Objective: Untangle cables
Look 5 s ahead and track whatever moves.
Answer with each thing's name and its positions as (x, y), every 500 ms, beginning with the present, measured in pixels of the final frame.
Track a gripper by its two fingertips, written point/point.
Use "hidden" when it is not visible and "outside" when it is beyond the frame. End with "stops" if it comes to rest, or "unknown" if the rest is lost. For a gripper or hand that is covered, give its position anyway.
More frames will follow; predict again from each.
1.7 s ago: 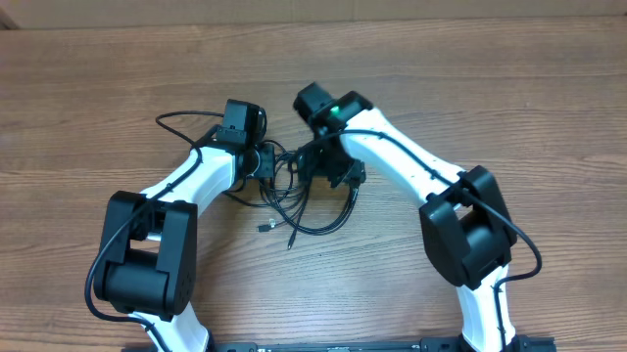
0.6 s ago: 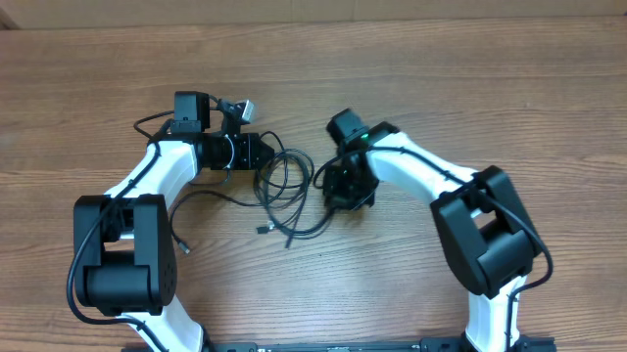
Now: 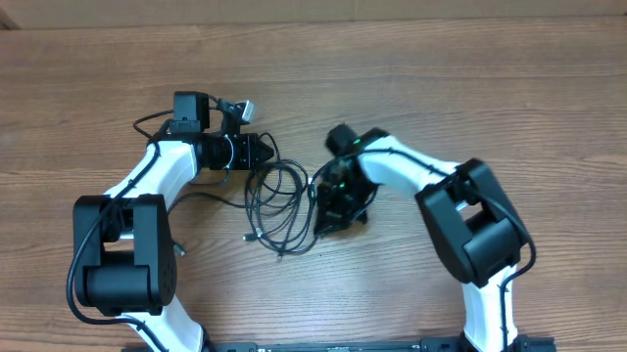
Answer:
robot's left gripper: (272, 152)/(273, 152) (282, 151)/(284, 152) (289, 154)/(291, 156) (286, 152)/(287, 154) (286, 153)/(287, 154) (286, 153)/(287, 154) (283, 151)/(287, 156) (251, 156)/(262, 154) (247, 161)/(259, 159) (248, 162)/(266, 159) (227, 163)/(264, 153)
robot's right gripper: (321, 232)/(321, 232) (320, 191)/(331, 193) (311, 183)/(323, 185) (311, 181)/(328, 182) (307, 182)/(323, 182) (307, 176)/(319, 175) (317, 171)/(329, 170) (312, 172)/(328, 171) (308, 175)/(324, 174) (308, 175)/(321, 174) (309, 180)/(328, 179)

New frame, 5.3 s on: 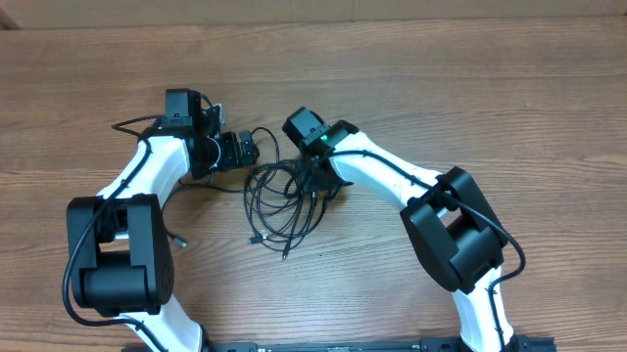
tangled black cables: (280, 198) (280, 198) (281, 198) (288, 193) (304, 186) (311, 184) (309, 182) (300, 174) (297, 168) (305, 168) (309, 167)
robot's left gripper: (221, 163)/(258, 152) (221, 163)/(258, 152) (221, 163)/(258, 152) (233, 161)/(267, 152) (227, 162)/(263, 154) (262, 161)/(297, 159) (268, 161)/(305, 172) (206, 160)/(249, 163) (190, 168)/(230, 158) (191, 168)/(231, 157) (197, 165)/(238, 156)
robot's right gripper: (311, 184)/(336, 177) (310, 178)/(337, 169) (329, 175)/(357, 164) (357, 161)/(388, 155) (394, 155)/(428, 159) (393, 157)/(429, 164) (393, 157)/(429, 164) (393, 157)/(430, 164) (412, 162)/(450, 171) (457, 166)/(496, 184) (462, 167)/(503, 186)

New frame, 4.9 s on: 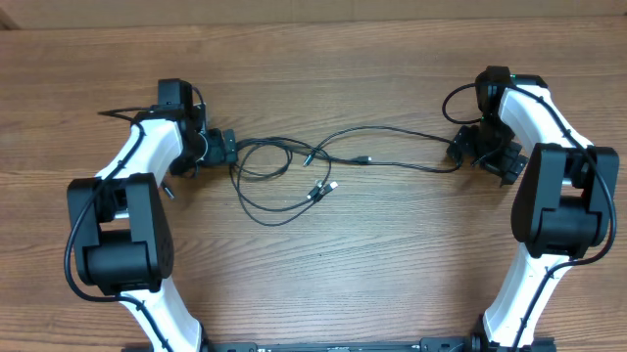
tangled black cables: (309, 167) (312, 166) (315, 166) (315, 166) (315, 166) (310, 169) (297, 175) stops
robot's left gripper: (197, 164)/(237, 155) (195, 167)/(236, 159) (225, 170)/(261, 160) (227, 192)/(267, 179) (227, 198)/(254, 190) (194, 207)/(214, 202) (171, 213)/(194, 204) (211, 194)/(233, 186) (234, 205)/(265, 201) (237, 172)/(264, 164) (233, 168)/(257, 159)
robot's right gripper: (460, 167)/(501, 186) (472, 167)/(512, 188) (471, 166)/(510, 189) (467, 160)/(504, 184) (463, 157)/(500, 181) (461, 156)/(497, 181) (445, 158)/(484, 178) (403, 164)/(445, 170) (367, 174)/(407, 165) stops

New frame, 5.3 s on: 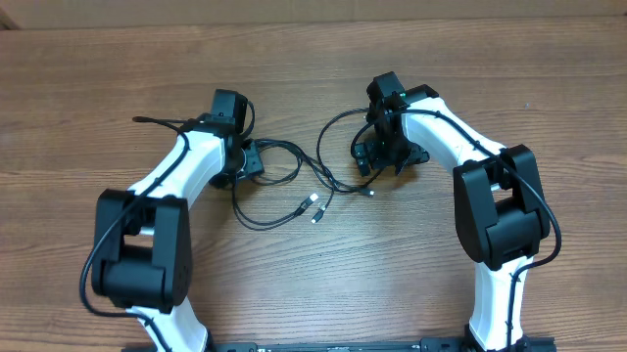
tangled black cables: (296, 177) (287, 178) (278, 180) (294, 179) (305, 181) (305, 182) (305, 182) (307, 183) (310, 180) (313, 177) (314, 168)
robot's left gripper: (231, 177)/(254, 169) (206, 186)/(230, 180) (181, 193)/(205, 186) (211, 179)/(238, 173) (225, 193)/(260, 190) (228, 192)/(254, 185) (242, 197)/(246, 194) (240, 164)/(240, 164) (259, 157)/(260, 157) (281, 141)/(282, 141) (282, 121)/(282, 121)
robot's right gripper: (363, 174)/(403, 165) (364, 175)/(404, 164) (379, 161)/(421, 162) (419, 153)/(460, 167) (418, 153)/(459, 166) (418, 153)/(458, 167) (417, 153)/(458, 167) (401, 158)/(429, 166) (368, 144)/(390, 140) (319, 174)/(336, 157) (315, 172)/(334, 155)

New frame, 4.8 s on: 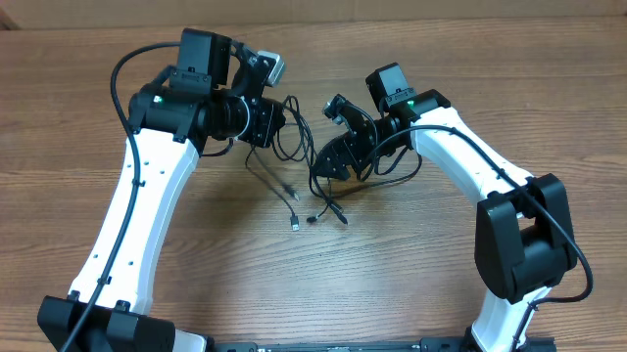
tangled black cables: (315, 167) (313, 169) (315, 169) (320, 167) (322, 168) (322, 167) (323, 165) (327, 164) (331, 166) (332, 169) (327, 167)
robot's left gripper: (282, 120)/(282, 120) (279, 127)/(280, 127) (280, 127)/(281, 128) (294, 118)/(294, 118) (301, 125)/(301, 125) (304, 121)/(304, 121) (308, 122)/(308, 122) (321, 126)/(321, 127) (298, 126)/(298, 126) (276, 151)/(276, 151) (261, 147)/(261, 147)
robot's right gripper: (316, 172)/(334, 155) (316, 169)/(328, 159) (328, 157)/(329, 157) (331, 154)/(331, 152) (311, 149)/(314, 152) (295, 141)/(304, 153) (290, 129)/(299, 145) (293, 126)/(297, 134) (296, 130)/(296, 130) (332, 125)/(332, 125) (406, 118)/(406, 118)

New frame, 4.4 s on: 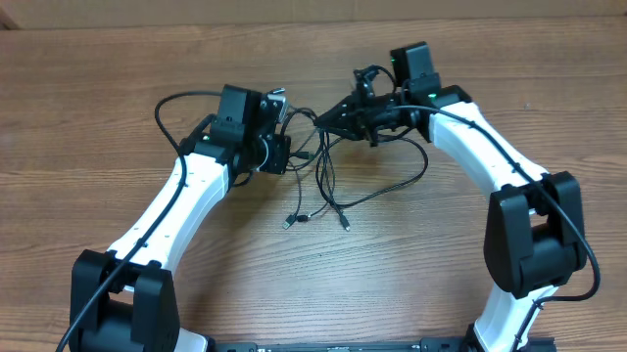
tangled black cables: (333, 169) (328, 168) (323, 166) (318, 165) (318, 165) (317, 165) (317, 164) (318, 164) stops
robot's left gripper: (281, 150)/(282, 150) (261, 147)/(261, 147) (261, 145)/(262, 145) (261, 145)/(262, 145) (261, 145)/(262, 145) (261, 145)/(262, 145) (264, 145)/(264, 145) (271, 146)/(271, 146) stops
robot's right gripper: (320, 125)/(320, 125) (390, 114)/(390, 114) (402, 149)/(426, 174) (339, 159)/(365, 181) (295, 157)/(319, 181) (279, 161)/(302, 183) (305, 147)/(328, 167) (294, 163)/(317, 181) (293, 150)/(309, 167) (289, 161)/(302, 177) (288, 162)/(291, 166)

